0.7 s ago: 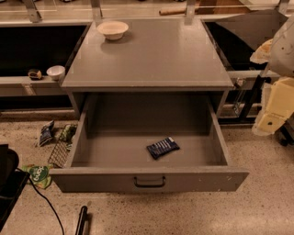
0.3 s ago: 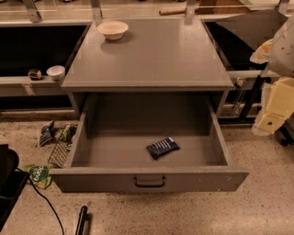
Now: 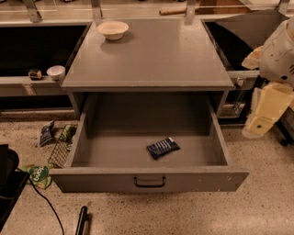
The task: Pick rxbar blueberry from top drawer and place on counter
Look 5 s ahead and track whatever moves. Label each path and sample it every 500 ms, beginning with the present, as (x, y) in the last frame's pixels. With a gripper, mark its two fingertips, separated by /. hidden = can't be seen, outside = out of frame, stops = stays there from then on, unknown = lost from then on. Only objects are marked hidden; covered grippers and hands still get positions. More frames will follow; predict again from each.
robot gripper: (243, 64)/(248, 135) (207, 87)/(210, 148) (188, 100)/(190, 156) (181, 106)/(183, 160) (175, 111)/(180, 164) (170, 113)/(178, 160) (168, 115)/(176, 159) (165, 118)/(175, 161) (163, 122)/(172, 163) (160, 126)/(169, 165) (157, 134)/(164, 165)

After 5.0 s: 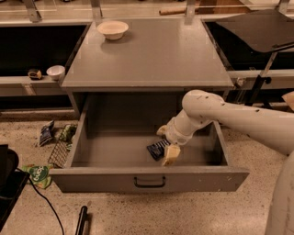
dark blue rxbar blueberry: (163, 148) (163, 149) (164, 149) (169, 145) (178, 136) (183, 129) (188, 121) (196, 93) (196, 80) (191, 70) (185, 57)
robot gripper: (157, 134)/(164, 165) (157, 140)/(161, 159) (158, 141)/(161, 156) (162, 137)/(165, 152) (173, 129)/(175, 145) (178, 121)/(180, 137) (182, 113)/(184, 130) (190, 85)/(193, 104) (191, 71)/(193, 91) (187, 60)/(188, 80) (181, 48)/(181, 67)

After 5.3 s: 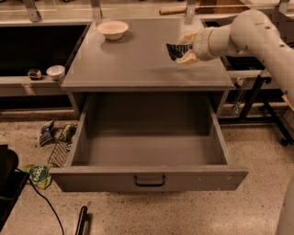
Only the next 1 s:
dark blue rxbar blueberry: (181, 51) (180, 55) (178, 59)
robot gripper: (178, 42)/(177, 61) (177, 39)/(175, 60) (176, 36)/(173, 60)

